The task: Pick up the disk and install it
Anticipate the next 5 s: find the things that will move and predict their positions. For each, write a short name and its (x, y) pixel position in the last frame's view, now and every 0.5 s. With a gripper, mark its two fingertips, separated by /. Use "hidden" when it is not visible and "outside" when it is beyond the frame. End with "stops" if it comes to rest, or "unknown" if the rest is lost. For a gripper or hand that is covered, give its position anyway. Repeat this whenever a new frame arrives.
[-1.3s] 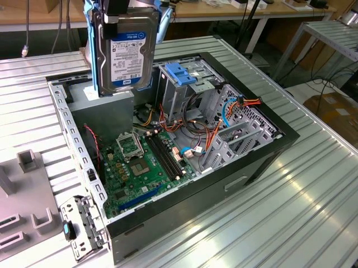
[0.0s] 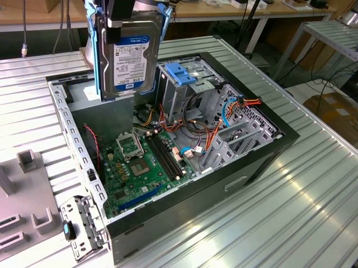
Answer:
hard disk in blue caddy: (128, 56) (133, 63) (138, 69) (143, 76) (147, 77) (150, 78) (155, 77) (157, 77) (157, 77) (159, 79) (161, 82)
gripper: (110, 34)/(117, 43) (112, 38)/(119, 47) (117, 45)/(124, 54) (124, 55)/(132, 65) (128, 57)/(135, 68) (132, 57)/(140, 68) (138, 57)/(146, 67) (139, 57)/(147, 67) (139, 57)/(147, 67) stops

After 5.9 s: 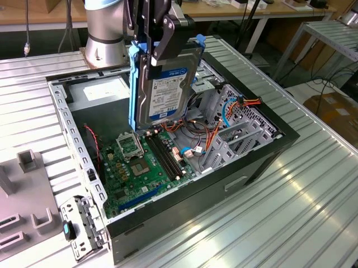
hard disk in blue caddy: (165, 86) (174, 86) (184, 86) (193, 86) (195, 86) (195, 87) (196, 87) (198, 89) (201, 93) (204, 97) (210, 97)
gripper: (148, 67)/(157, 77) (157, 71)/(166, 82) (168, 70)/(177, 80) (181, 68)/(190, 78) (183, 68)/(192, 78) (183, 68)/(192, 78) (183, 69)/(192, 78) (185, 70)/(194, 80) (189, 75)/(199, 85) (192, 79)/(202, 89) (195, 79)/(205, 90)

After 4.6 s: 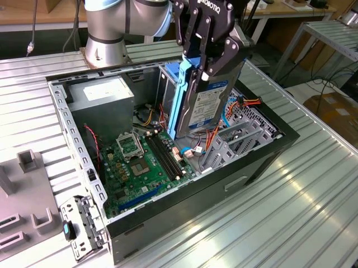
hard disk in blue caddy: (205, 98) (212, 97) (218, 95) (225, 94) (231, 94) (236, 98) (240, 102) (247, 102) (253, 101) stops
gripper: (193, 79)/(203, 89) (196, 79)/(206, 89) (210, 76)/(220, 86) (217, 75)/(227, 85) (224, 75)/(234, 84) (227, 78)/(237, 88) (233, 84)/(244, 94) (240, 84)/(251, 93) (247, 82)/(257, 92) stops

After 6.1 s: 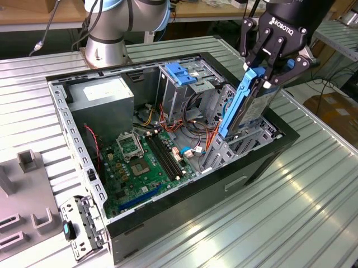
hard disk in blue caddy: (255, 101) (256, 103) (256, 104) (256, 105) (256, 106) (256, 108) (255, 110) (254, 111) (253, 113) (252, 115) (251, 116)
gripper: (248, 84)/(259, 93) (249, 86)/(260, 95) (249, 86)/(259, 96) (249, 87)/(260, 97) (250, 89)/(260, 98) (249, 90)/(260, 100) (249, 92)/(259, 102) (248, 93)/(258, 103) (247, 96)/(257, 106) (246, 98)/(256, 107) (246, 100)/(255, 109)

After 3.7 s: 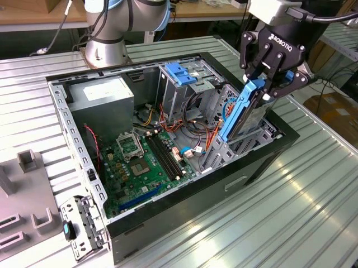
hard disk in blue caddy: (254, 112) (253, 113) (252, 115) (251, 117) (250, 118) (249, 120) (249, 121) (248, 122) (247, 123) (246, 125) (245, 126)
gripper: (248, 94)/(258, 104) (247, 97)/(257, 106) (246, 99)/(256, 108) (245, 100)/(255, 110) (244, 102)/(254, 111) (244, 103)/(253, 113) (243, 105)/(253, 114) (242, 106)/(252, 116) (242, 108)/(251, 117) (241, 109)/(250, 119) (240, 111)/(249, 120)

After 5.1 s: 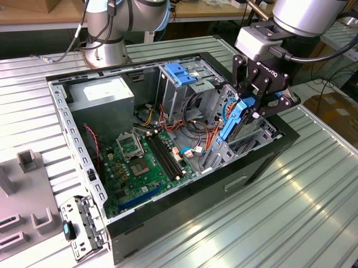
hard disk in blue caddy: (245, 127) (238, 136) (233, 142) (232, 145) stops
gripper: (240, 111)/(249, 120) (240, 111)/(249, 121) (238, 110)/(250, 122) (238, 113)/(248, 124) (245, 118)/(248, 120) (246, 118)/(249, 120) (246, 118)/(249, 120) (246, 118)/(249, 120) (249, 117)/(251, 119) (251, 116)/(253, 119) (252, 115)/(255, 118)

